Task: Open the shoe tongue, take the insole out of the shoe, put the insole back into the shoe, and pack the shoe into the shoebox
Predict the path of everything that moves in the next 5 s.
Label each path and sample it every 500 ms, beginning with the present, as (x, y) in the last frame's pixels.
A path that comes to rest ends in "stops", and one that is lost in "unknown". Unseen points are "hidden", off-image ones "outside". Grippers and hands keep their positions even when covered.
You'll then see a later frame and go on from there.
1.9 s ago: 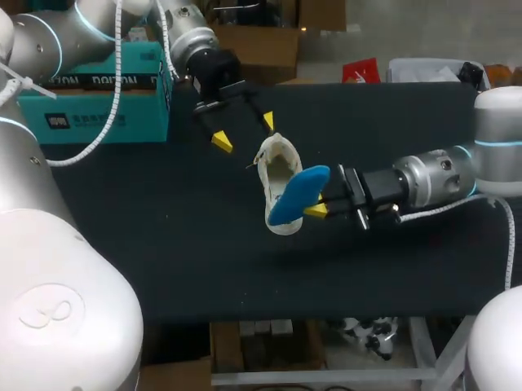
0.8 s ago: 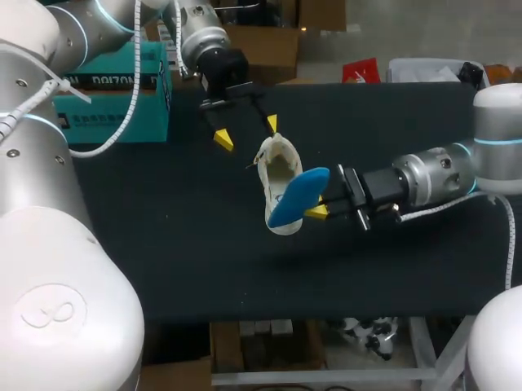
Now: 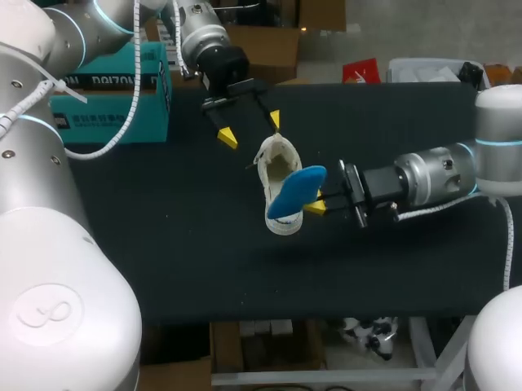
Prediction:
blue and white insole: (296, 192) (292, 191) (288, 185) (284, 181) (278, 182) (274, 183) (273, 183) (273, 184) (273, 184) (274, 182) (276, 178)
robot's left gripper: (255, 130) (251, 149) (252, 158) (250, 167) (261, 173) (261, 177) (262, 178) (261, 177) (260, 175) (262, 174) (266, 174)
robot's right gripper: (309, 205) (307, 202) (304, 198) (302, 190) (296, 193) stops

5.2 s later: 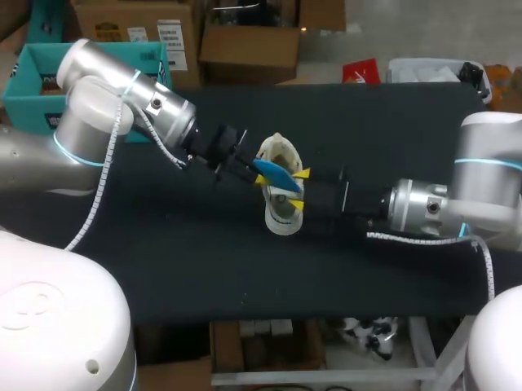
blue and white insole: (277, 177) (285, 187) (281, 182) (272, 181) (272, 181) (275, 182) (277, 182) (278, 180) stops

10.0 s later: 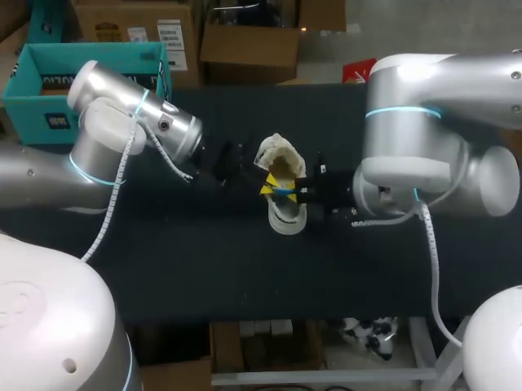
robot's left gripper: (272, 185) (264, 180) (248, 167) (236, 169) (220, 158) (220, 150) (226, 144) (227, 139) (227, 144) (238, 158) (253, 170)
robot's right gripper: (293, 193) (294, 198) (296, 205) (291, 199) (286, 201) (286, 207) (290, 205) (298, 196) (312, 187) (340, 177) (349, 167)

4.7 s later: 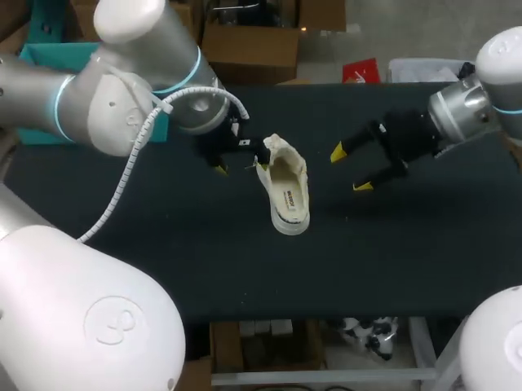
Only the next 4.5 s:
white and black sneaker: (284, 184) (284, 184) (284, 184) (284, 184) (280, 175) (270, 153) (260, 130) (220, 103) (160, 73) (99, 42)
blue and white insole: (285, 187) (285, 187) (285, 187) (285, 187) (281, 178) (270, 158) (260, 138) (218, 111) (156, 79) (95, 47)
robot's left gripper: (243, 163) (256, 175) (261, 182) (264, 178) (266, 174) (274, 171) (256, 127) (213, 70) (131, 7) (81, 22)
robot's right gripper: (349, 172) (352, 167) (364, 174) (371, 168) (377, 173) (388, 183) (389, 177) (384, 171) stops

